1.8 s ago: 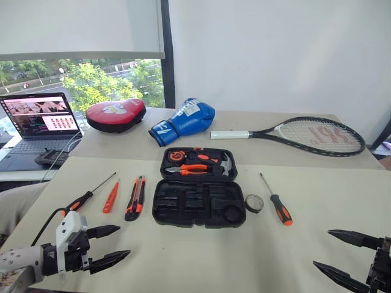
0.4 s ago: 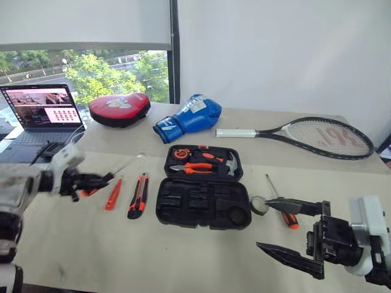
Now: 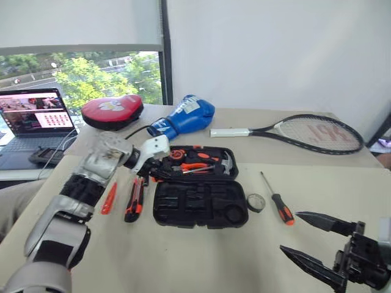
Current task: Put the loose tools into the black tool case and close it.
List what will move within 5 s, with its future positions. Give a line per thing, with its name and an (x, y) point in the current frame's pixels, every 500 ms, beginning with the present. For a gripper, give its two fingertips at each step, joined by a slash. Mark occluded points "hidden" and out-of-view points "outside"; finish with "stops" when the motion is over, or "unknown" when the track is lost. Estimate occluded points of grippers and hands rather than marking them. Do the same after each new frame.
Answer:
black and orange screwdriver: (178, 175) (180, 182) (182, 184) (182, 182) (183, 183) (183, 185) (180, 184) (180, 183) (176, 183) stops
black and orange screwdriver: (279, 202) (279, 202) (281, 203) (281, 203) (280, 203) (280, 204) (277, 203) (278, 203) (260, 183) (221, 181) (206, 191)
orange and black utility knife: (135, 199) (135, 199) (137, 198) (137, 199) hidden hidden (133, 201) hidden (125, 201) (129, 200) (130, 201)
black tool case: (200, 188) (200, 188) (200, 187) (198, 186) (197, 186) (198, 187) (195, 187) (195, 186) (190, 186) stops
left gripper: (171, 173)/(170, 179) (175, 180)/(173, 186) (176, 181)/(173, 187) (184, 166)/(182, 172) (187, 167)/(186, 171) (185, 183)/(183, 187) (187, 178)/(185, 188) (190, 187)/(193, 211) (179, 192)/(185, 220) (151, 194)/(158, 218) (140, 197)/(148, 220)
right gripper: (295, 213)/(280, 247) (304, 207)/(286, 241) (308, 206)/(288, 240) (307, 206)/(286, 240) (305, 208)/(284, 241) (302, 211)/(281, 242) (300, 202)/(278, 224) (289, 202)/(276, 211) (265, 184)/(260, 190) (228, 180)/(224, 186) (212, 189)/(210, 195)

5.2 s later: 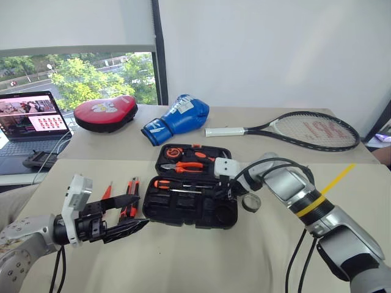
orange voltage tester pen: (106, 200) (101, 201) (102, 201) (103, 203) (102, 202) (103, 201) (123, 173) (177, 192) (176, 197) stops
left gripper: (141, 197)/(150, 220) (139, 199)/(149, 222) (137, 196)/(148, 217) (131, 198)/(142, 217) (87, 192)/(112, 198) (95, 209)/(106, 208) (116, 179)/(122, 183) (164, 186)/(163, 195) (165, 191)/(164, 199) (165, 186)/(169, 201) (169, 188)/(172, 199)
right gripper: (213, 190)/(211, 197) (213, 190)/(211, 200) (208, 184)/(209, 190) (211, 190)/(212, 206) (208, 173)/(205, 186) (222, 176)/(218, 209) (227, 184)/(221, 217) (254, 195)/(243, 229) (268, 202)/(254, 234) stops

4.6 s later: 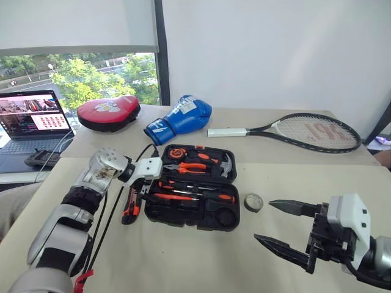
orange and black utility knife: (133, 201) hidden hidden (136, 201) (137, 200) (135, 201) (134, 200) (138, 194) (151, 181) (184, 206) (185, 211)
left gripper: (164, 185)/(169, 202) (171, 189)/(173, 199) (177, 193)/(176, 197) (181, 195)/(180, 199) (181, 184)/(181, 188) (174, 189)/(174, 193) (152, 179)/(160, 183) (129, 196)/(148, 198) (143, 183)/(154, 187) (169, 201)/(172, 214) (170, 200)/(172, 214)
right gripper: (268, 203)/(254, 235) (269, 202)/(254, 234) (269, 201)/(254, 234) (269, 200)/(255, 233) (270, 199)/(256, 232) (271, 200)/(257, 234) (269, 198)/(257, 231) (262, 193)/(254, 226) (266, 196)/(255, 230) (274, 203)/(259, 236) (280, 208)/(265, 243)

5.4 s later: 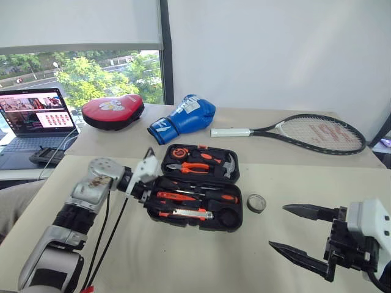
roll of black tape: (256, 204) (257, 204) (257, 206) (254, 203) (256, 202) (252, 199) (235, 200) (230, 208) (225, 216) (222, 218) (222, 218)
left gripper: (179, 186)/(178, 208) (178, 196)/(178, 200) (181, 201)/(180, 206) (183, 194)/(187, 209) (178, 205)/(185, 236) (171, 208)/(181, 238) (165, 206)/(176, 234) (162, 197)/(175, 221) (158, 189)/(175, 208) (155, 165)/(166, 168) (163, 160)/(171, 161)
right gripper: (282, 208)/(268, 242) (277, 203)/(263, 237) (272, 207)/(260, 242) (269, 198)/(256, 224) (258, 195)/(249, 213) (247, 196)/(241, 210) (232, 198)/(226, 209) (219, 196)/(215, 204) (207, 194)/(204, 198) (235, 165)/(222, 173) (230, 164)/(223, 169)

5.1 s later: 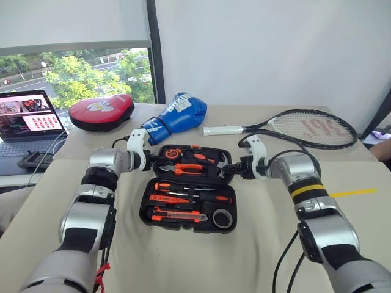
black and orange screwdriver: (177, 187) (179, 186) (189, 184) hidden hidden hidden hidden hidden hidden hidden hidden
black and orange screwdriver: (205, 197) (208, 194) (217, 193) hidden hidden hidden hidden hidden hidden hidden hidden
orange voltage tester pen: (170, 198) (173, 197) (183, 196) hidden hidden hidden hidden hidden hidden hidden hidden
orange and black utility knife: (178, 215) (181, 212) (192, 212) hidden hidden hidden hidden hidden hidden hidden hidden
roll of black tape: (222, 219) (226, 214) (236, 212) (225, 235) hidden hidden hidden hidden hidden hidden hidden
black tool case: (190, 189) (193, 184) (204, 178) (192, 211) (194, 203) (195, 192) (196, 185) stops
left gripper: (165, 160)/(172, 161) (159, 155)/(166, 160) (161, 153)/(162, 157) (136, 192)/(141, 198) (132, 197)/(138, 204) (138, 198)/(142, 203) (154, 191)/(157, 194) (181, 189)/(184, 192) (181, 190)/(183, 193) (178, 194)/(181, 197) (178, 194)/(180, 196)
right gripper: (227, 166)/(222, 169) (235, 162)/(230, 165) (249, 160)/(246, 164) (282, 211)/(272, 222) (270, 214)/(262, 225) (252, 197)/(247, 203) (240, 191)/(235, 197) (232, 197)/(219, 209) (218, 206)/(204, 215) (214, 207)/(200, 214) (212, 206)/(200, 211)

